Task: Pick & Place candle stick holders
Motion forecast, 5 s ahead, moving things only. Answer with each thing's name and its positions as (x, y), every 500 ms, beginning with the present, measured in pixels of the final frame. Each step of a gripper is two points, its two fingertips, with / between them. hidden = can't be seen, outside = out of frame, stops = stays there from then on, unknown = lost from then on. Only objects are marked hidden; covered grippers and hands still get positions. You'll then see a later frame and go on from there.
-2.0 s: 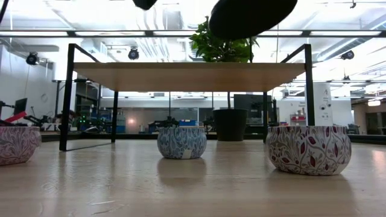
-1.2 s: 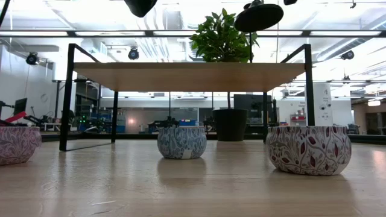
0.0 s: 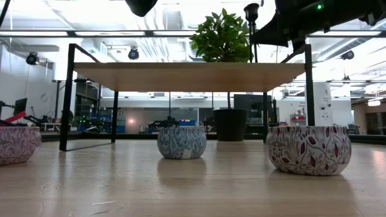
black candlestick holder: (255, 38) (256, 37) (264, 34) (262, 35) (260, 37) (261, 37) stops
robot's right gripper: (251, 40)/(251, 40) (252, 41)/(252, 41) (259, 36)/(259, 36) (257, 37)/(257, 37) (255, 42)/(255, 42) (255, 43)/(255, 43) (256, 36)/(260, 41) (267, 11)/(269, 21) outside outside outside

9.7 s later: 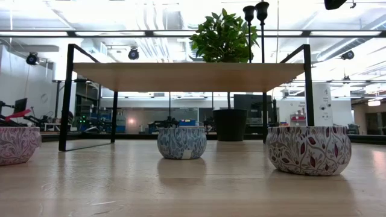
black candlestick holder: hidden hidden hidden (45, 18) (96, 3) (133, 2) (131, 4) (135, 4) (158, 3) (185, 2) (212, 1)

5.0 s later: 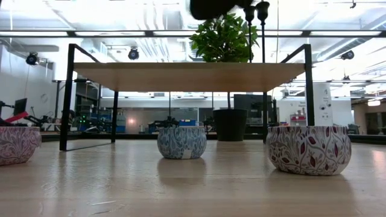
black candlestick holder: (212, 1) (245, 19) (262, 28) (268, 31) stops
robot's left gripper: outside outside outside outside outside outside outside outside (103, 22)/outside outside outside
robot's right gripper: outside (242, 9)/(242, 9) (254, 29)/(255, 30) (259, 37)/(259, 38) (260, 38)/(260, 39) (259, 38)/(261, 41) (262, 25)/(266, 33) outside/(286, 2) outside outside outside

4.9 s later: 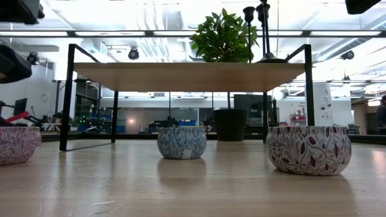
pink patterned bowl: (6, 145) (7, 146) (8, 146) (8, 146) (7, 146) (2, 142) (4, 125) (74, 52) (132, 28) (149, 54) (145, 69)
robot's left gripper: outside outside outside outside outside outside outside (38, 7)/(38, 7) (140, 4)/(140, 4) (153, 45)/(153, 45) (141, 65)/(141, 65)

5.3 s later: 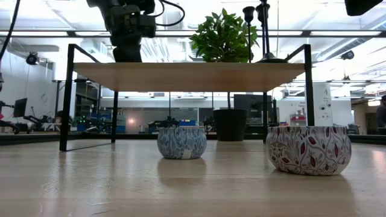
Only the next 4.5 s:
robot's left gripper: (141, 67)/(141, 66) (145, 58)/(146, 53) (158, 2)/outside outside outside outside (160, 50)/(150, 41) (169, 106)/(161, 108) (172, 119)/(166, 122) (165, 127)/(163, 129)

